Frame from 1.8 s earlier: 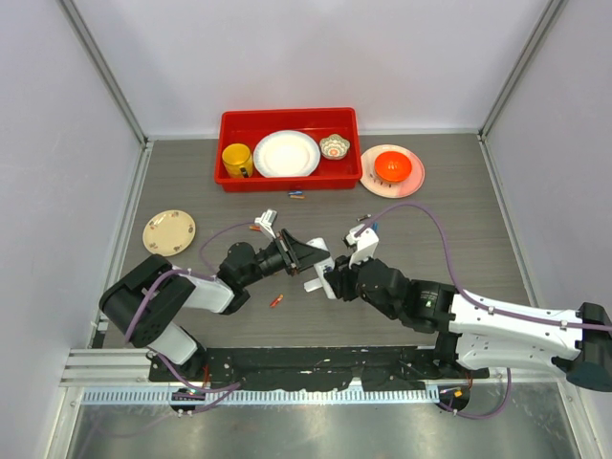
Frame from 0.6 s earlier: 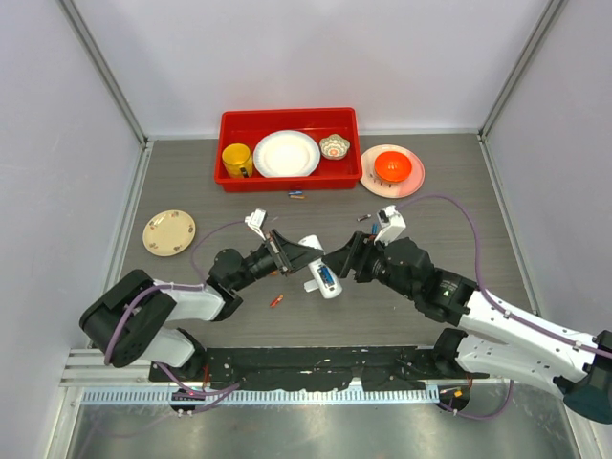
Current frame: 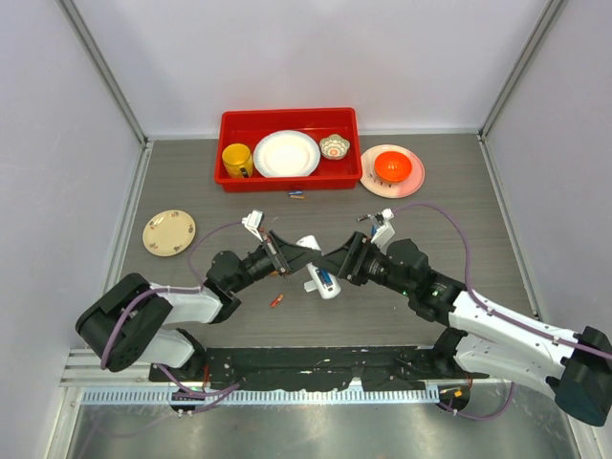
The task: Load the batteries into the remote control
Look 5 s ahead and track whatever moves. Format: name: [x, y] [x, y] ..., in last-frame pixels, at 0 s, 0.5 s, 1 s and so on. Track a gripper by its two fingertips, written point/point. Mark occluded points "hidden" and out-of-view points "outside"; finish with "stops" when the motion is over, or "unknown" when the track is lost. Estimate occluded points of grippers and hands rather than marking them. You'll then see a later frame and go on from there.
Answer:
blue battery: [324, 277] [324, 276] [324, 276] [324, 276] [324, 276] [324, 274] [324, 275] [325, 277] [325, 277] [325, 278] [321, 265]
robot's left gripper: [320, 253]/[320, 252] [319, 252]/[319, 251] [319, 251]/[319, 250] [318, 251]/[319, 249] [318, 250]/[319, 249] [319, 246]/[319, 245] [319, 247]/[319, 245] [319, 248]/[320, 246] [320, 249]/[321, 248] [320, 250]/[321, 248] [315, 240]/[315, 238]
robot's right gripper: [315, 261]/[327, 266] [318, 261]/[327, 266] [318, 263]/[324, 267] [318, 263]/[323, 267] [319, 264]/[323, 267] [319, 263]/[323, 266] [319, 264]/[324, 266] [321, 266]/[325, 268] [322, 268]/[326, 269] [321, 268]/[326, 270] [320, 275]/[328, 279]

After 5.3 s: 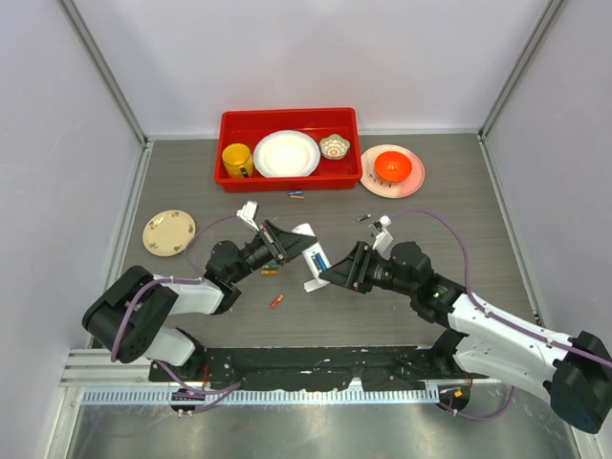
robot's right gripper: [320, 275]/[328, 278] [320, 265]/[326, 269] [319, 264]/[323, 266] [319, 261]/[326, 265] [319, 252]/[324, 256] [319, 253]/[323, 255] [321, 254]/[325, 256] [320, 255]/[326, 256] [320, 251]/[328, 254] [315, 264]/[320, 267] [312, 270]/[315, 272]

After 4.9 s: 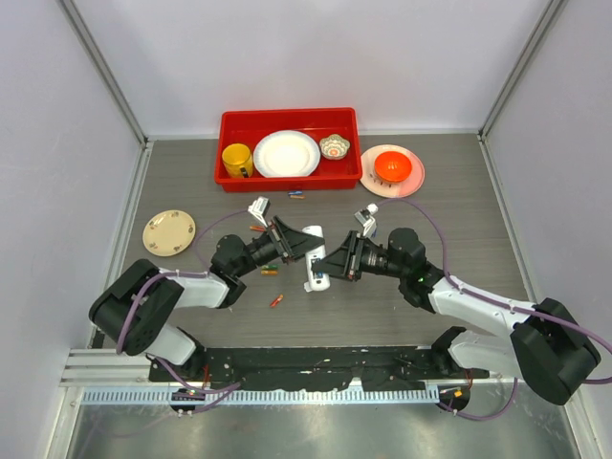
white remote control: [317, 258] [318, 266] [318, 270] [314, 266] [304, 252] [284, 261] [275, 276] [275, 277] stops
blue battery: [318, 270] [320, 277] [321, 282] [318, 277] [309, 261] [292, 271] [283, 284] [282, 287] stops
robot's left gripper: [323, 242]/[324, 239] [327, 252]/[327, 248] [330, 261]/[329, 258] [329, 263]/[329, 261] [311, 239]/[312, 238] [286, 252]/[288, 252] [280, 260]/[282, 260] [279, 262]/[281, 262] [281, 264]/[283, 263] stops
robot's right gripper: [312, 268]/[315, 270] [314, 276]/[316, 277] [316, 282]/[317, 283] [316, 280]/[319, 281] [333, 255]/[345, 254] [335, 286]/[341, 285] [320, 292]/[322, 292] [313, 283]/[313, 283] [301, 280]/[313, 276] [309, 272]/[325, 263] [314, 278]/[328, 269]

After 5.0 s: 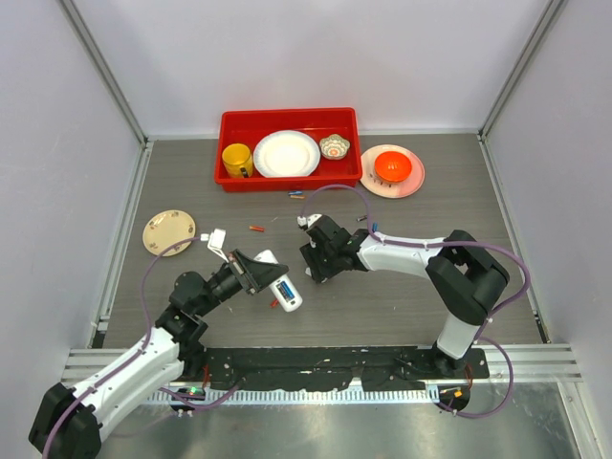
white remote control: [278, 280] [280, 280] [281, 280] [281, 280] [283, 279] [290, 273] [306, 257] [315, 261] stops
white battery cover: [317, 274] hidden hidden hidden hidden hidden [341, 272] hidden hidden hidden hidden
blue battery: [285, 290] [287, 290] [287, 290] [287, 290] [289, 289] [296, 282] [312, 266] [321, 270] hidden hidden hidden
robot's left gripper: [285, 266]/[286, 266] [286, 265]/[288, 265] [286, 265]/[288, 265] [287, 265]/[288, 265] [287, 265]/[289, 265] [294, 258]/[296, 257] [313, 243]/[315, 241] [322, 247]/[324, 245] stops
robot's right gripper: [314, 278]/[328, 270] [311, 283]/[323, 276] [314, 284]/[326, 276] [312, 283]/[324, 275] [313, 281]/[321, 276] [338, 277]/[347, 273] [339, 282]/[349, 277] [328, 279]/[338, 273] [324, 277]/[333, 272] stops

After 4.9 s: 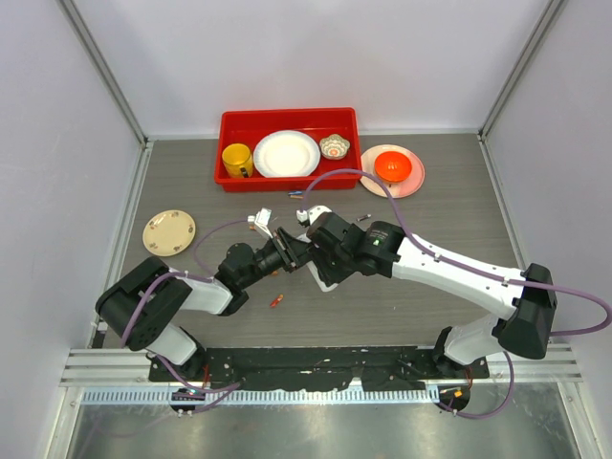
robot's right gripper: [323, 276]/[332, 270] [324, 277]/[333, 271] [326, 278]/[335, 272] [324, 277]/[337, 268] [319, 277]/[339, 264] [320, 266]/[344, 256] [322, 272]/[339, 270] [317, 278]/[329, 277] [317, 279]/[325, 280] [314, 279]/[320, 279] [313, 278]/[320, 279]

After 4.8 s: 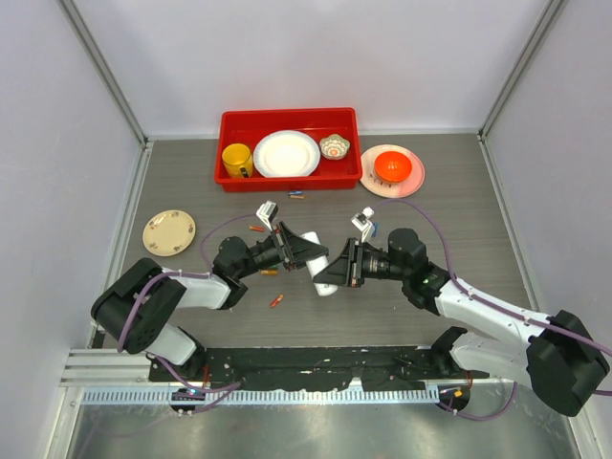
white remote control: [319, 264] [320, 265] [320, 265] [320, 265] [319, 265] [323, 262] [379, 237] [391, 232] [387, 233] [387, 236] [387, 246]
robot's left gripper: [327, 252]/[327, 249] [327, 252]/[327, 249] [328, 252]/[328, 250] [327, 252]/[327, 249] [327, 252]/[327, 250] [325, 251]/[325, 242] [292, 241]/[297, 230] [279, 258]/[288, 247] [276, 266]/[288, 255] [276, 268]/[289, 257] [262, 270]/[283, 257]
robot's right gripper: [315, 278]/[318, 279] [315, 281]/[320, 282] [316, 280]/[319, 281] [315, 279]/[321, 282] [318, 281]/[321, 282] [321, 279]/[325, 279] [390, 246]/[400, 245] [401, 253]/[409, 249] [393, 256]/[402, 252] [383, 262]/[399, 255] [359, 252]/[379, 251]

